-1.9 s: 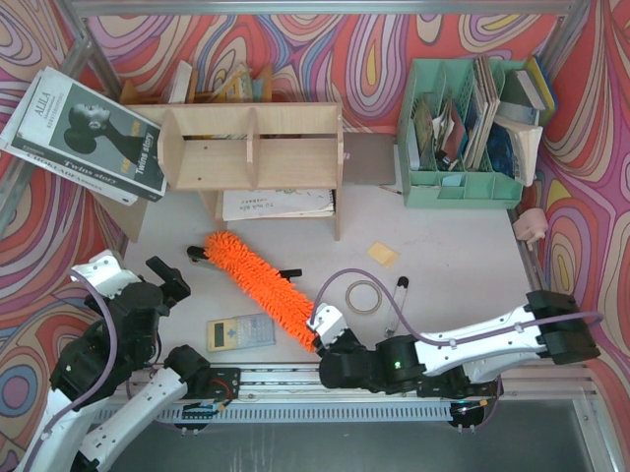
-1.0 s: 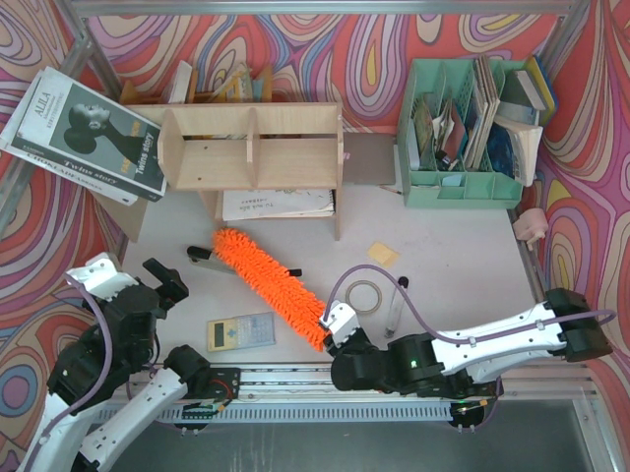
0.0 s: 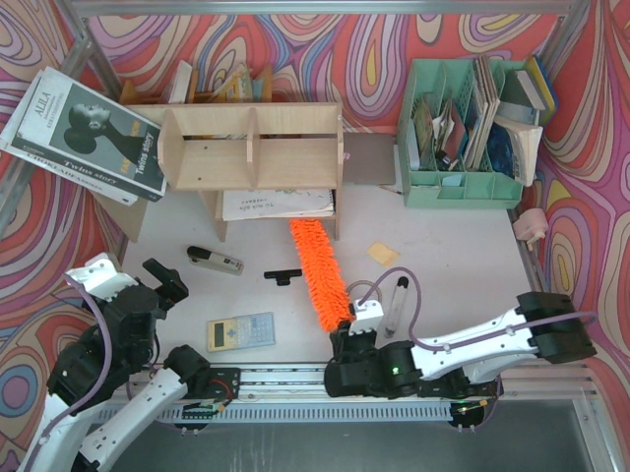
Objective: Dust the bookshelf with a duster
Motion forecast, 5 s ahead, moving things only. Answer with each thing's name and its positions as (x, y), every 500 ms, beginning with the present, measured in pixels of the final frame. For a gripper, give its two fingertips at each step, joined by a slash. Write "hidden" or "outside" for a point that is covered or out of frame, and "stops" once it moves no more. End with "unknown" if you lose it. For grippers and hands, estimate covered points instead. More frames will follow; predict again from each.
orange fluffy duster: (323, 279) (268, 279) (313, 273) (294, 276) (331, 270) (332, 268) (333, 266) (328, 269) (305, 270) (275, 276) (269, 276)
robot's right gripper: (333, 335)/(342, 334) (296, 341)/(303, 337) (325, 325)/(333, 325) (303, 333)/(311, 330) (336, 322)/(345, 322) (331, 320)/(340, 321) (330, 319)/(339, 320) (329, 322)/(337, 323) (311, 322)/(320, 321) (292, 331)/(300, 328) (291, 334)/(299, 330)

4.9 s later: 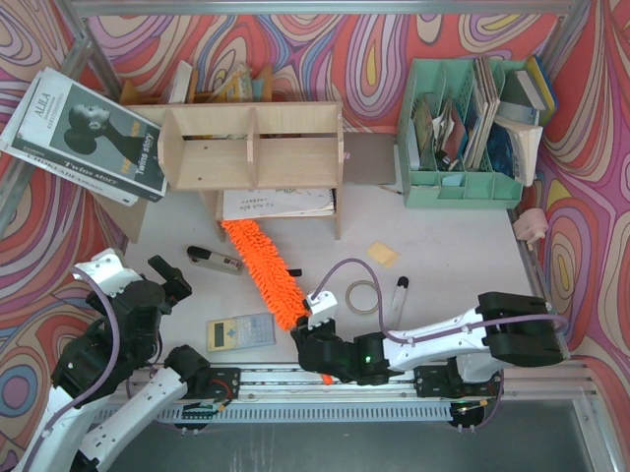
orange fluffy duster: (270, 276) (265, 277) (266, 279) (268, 277) (285, 274) (318, 269) (324, 268) (307, 270) (328, 268) (325, 267) (295, 283)
robot's right gripper: (293, 332)/(301, 329) (288, 332)/(296, 329) (292, 337)/(300, 333) (290, 334)/(298, 331) (301, 328)/(309, 325) (313, 325)/(321, 323) (312, 324)/(320, 323) (318, 323)/(327, 321) (333, 320)/(342, 320) (328, 323)/(337, 322) (318, 341)/(327, 337)

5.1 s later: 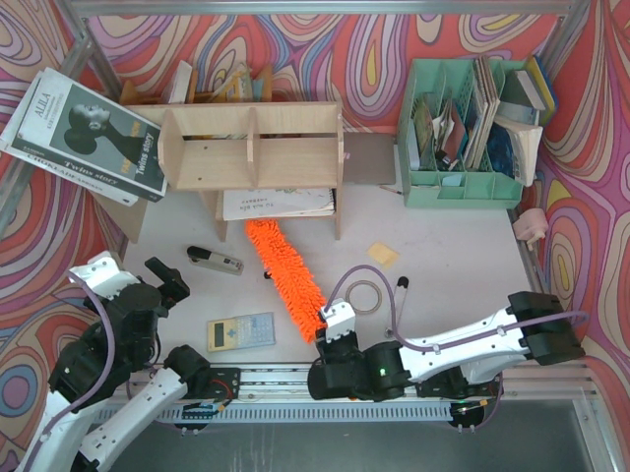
orange fluffy duster: (291, 285) (273, 303) (232, 308) (213, 268) (190, 257) (160, 254) (163, 256) (167, 259) (168, 263) (189, 257) (208, 264)
robot's left gripper: (139, 291)/(175, 270) (139, 291)/(174, 270) (126, 299)/(157, 275) (112, 308)/(140, 280) (109, 311)/(135, 283) stops
robot's right gripper: (319, 344)/(328, 340) (318, 363)/(326, 356) (284, 367)/(291, 360) (247, 331)/(256, 326) (224, 315)/(234, 312) (188, 318)/(197, 314) (208, 311)/(218, 308) (195, 318)/(205, 314) (182, 329)/(193, 326) (194, 321)/(205, 319) (217, 326)/(227, 325)

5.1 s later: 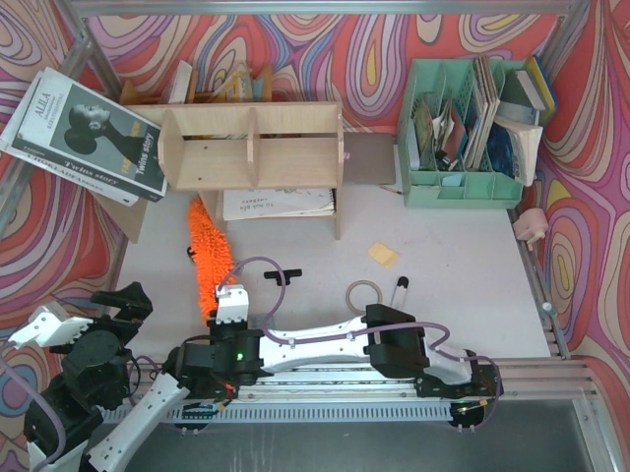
orange fluffy duster: (212, 265) (207, 258) (213, 264) (213, 263) (191, 254) (166, 259) (169, 256) (154, 260) (162, 273) (170, 279) (171, 276)
robot's right gripper: (219, 328)/(228, 327) (214, 321)/(224, 320) (221, 328)/(231, 328) (222, 326)/(231, 325) (210, 316)/(220, 314) (187, 328)/(197, 323) (201, 311)/(211, 308) (181, 322)/(191, 317) (201, 335)/(209, 330) (205, 332)/(213, 326) (205, 328)/(213, 323)

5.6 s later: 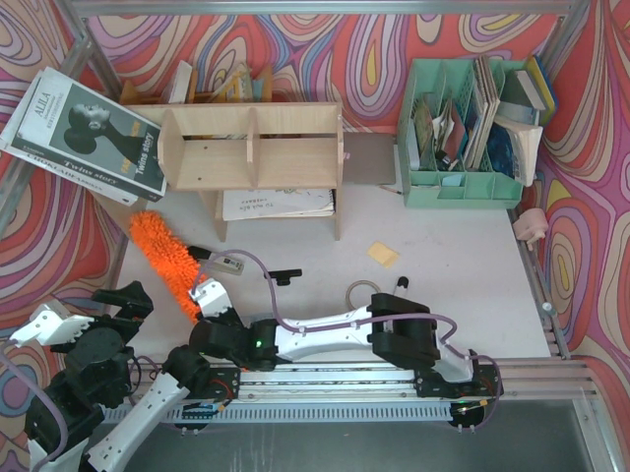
orange fluffy duster: (173, 272) (164, 252) (170, 266) (164, 241) (170, 256) (164, 238) (165, 236) (168, 238) (166, 239) (167, 239) (176, 233)
robot's right gripper: (210, 325)/(218, 320) (193, 303)/(202, 298) (207, 322)/(215, 317) (191, 292)/(200, 288) (210, 317)/(218, 313) (192, 288)/(201, 283) (207, 300)/(216, 296) (194, 286)/(203, 282) (198, 301)/(206, 296) (196, 292)/(204, 287) (207, 307)/(216, 303)

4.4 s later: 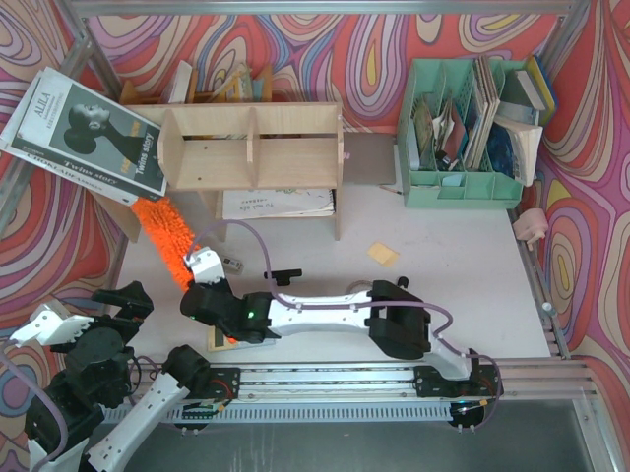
orange fluffy duster: (168, 242) (173, 233) (191, 232) (208, 238) (220, 246) (241, 266) (214, 288) (163, 254) (166, 236) (162, 219) (169, 220)
robot's right gripper: (200, 297)/(208, 292) (203, 302)/(211, 298) (206, 292)/(215, 288) (232, 291)/(241, 287) (251, 295)/(260, 292) (300, 315)/(307, 309) (290, 321)/(294, 312) (260, 292)/(264, 280) (254, 271)/(258, 261) (254, 257)/(258, 247) (271, 267)/(276, 257)

